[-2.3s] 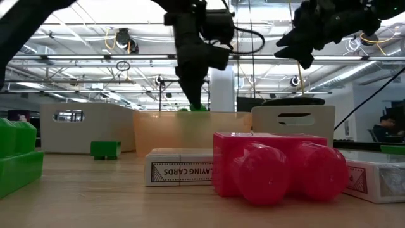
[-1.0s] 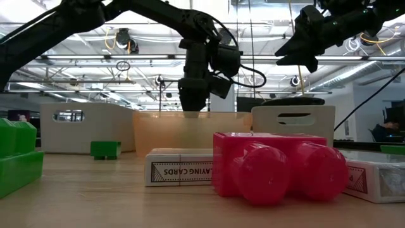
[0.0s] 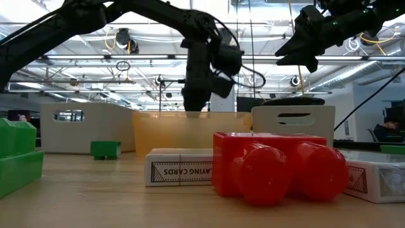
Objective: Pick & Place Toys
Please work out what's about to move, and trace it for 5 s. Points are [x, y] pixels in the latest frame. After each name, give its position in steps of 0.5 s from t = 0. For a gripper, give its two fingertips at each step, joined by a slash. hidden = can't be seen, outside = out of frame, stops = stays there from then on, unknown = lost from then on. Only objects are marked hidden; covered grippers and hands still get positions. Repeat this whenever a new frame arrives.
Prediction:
robot's left gripper: [188, 126]/[189, 124] [228, 63]/[234, 55] [226, 14]/[230, 5] [228, 29]/[230, 22] [179, 49]/[182, 43] [178, 61]/[182, 56] [184, 96]/[185, 95] [184, 120]/[183, 120] [182, 125]/[182, 126] [184, 126]/[185, 126] [183, 132]/[181, 133]
robot's right gripper: [275, 51]/[276, 60] [274, 53]/[276, 61] [274, 53]/[276, 61] [274, 54]/[277, 62] [262, 48]/[265, 56] [249, 50]/[252, 59] [249, 52]/[252, 61] [250, 54]/[253, 63] [250, 57]/[254, 66] stops

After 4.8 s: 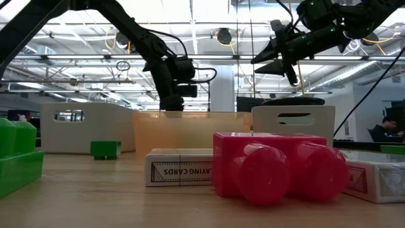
dark green toy brick: hidden hidden hidden hidden hidden hidden [201, 103] [199, 61] [201, 37] [193, 59] [179, 85]
robot's left gripper: [183, 131]/[183, 131] [179, 139]/[177, 140] [189, 129]/[188, 130] [186, 132]/[185, 133] [181, 143]/[179, 144] [178, 143]/[178, 144] [194, 114]/[195, 113] [196, 59]/[198, 55] [189, 37]/[192, 31] [190, 71]/[194, 66] [167, 88]/[174, 81]

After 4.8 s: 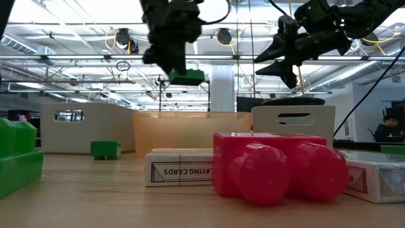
dark green toy brick: [187, 77] [179, 92] [184, 97] [187, 109] hidden hidden hidden hidden hidden hidden hidden
robot's left gripper: [177, 81]/[182, 75] [173, 97]/[185, 90] [176, 98]/[185, 92] [177, 114]/[180, 110] [183, 121]/[183, 119] [182, 132]/[181, 130] [183, 133]/[182, 133] [181, 142]/[180, 142] [182, 143]/[182, 143] [181, 142]/[182, 143] [187, 118]/[188, 116]

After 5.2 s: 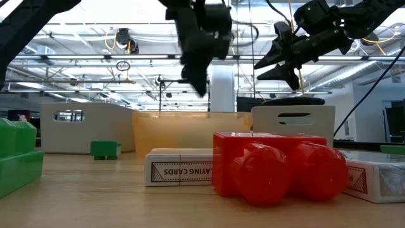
robot's left gripper: [201, 94]/[203, 89] [227, 13]/[230, 4] [206, 15]/[208, 4] [167, 29]/[168, 15] [144, 15]/outside [144, 13]/outside [147, 17]/[143, 1] [148, 18]/[145, 3] [153, 23]/[151, 9] stops
robot's right gripper: [254, 64]/[256, 74] [254, 64]/[256, 74] [253, 49]/[253, 62] outside/[254, 12] outside outside outside outside outside outside outside

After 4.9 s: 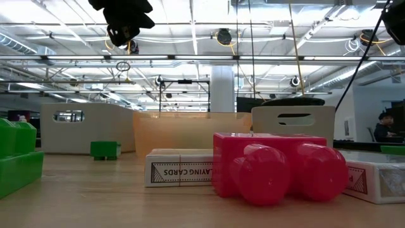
long green toy brick: [397, 151] [397, 151] [397, 151] [395, 151] [394, 151] [394, 151] [394, 151] [394, 151] [394, 151] [392, 151] [388, 151]
robot's right gripper: outside outside [402, 57]/outside outside outside outside outside outside outside outside outside

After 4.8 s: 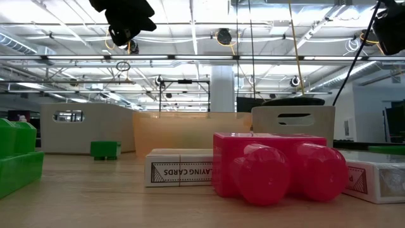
large orange die: hidden [404, 94] [297, 5] hidden hidden hidden hidden hidden hidden hidden hidden
robot's left gripper: [154, 28]/[152, 15] [156, 29]/[154, 17] outside outside outside outside outside outside outside outside outside
robot's right gripper: outside outside outside/[308, 9] outside outside outside outside outside outside outside outside

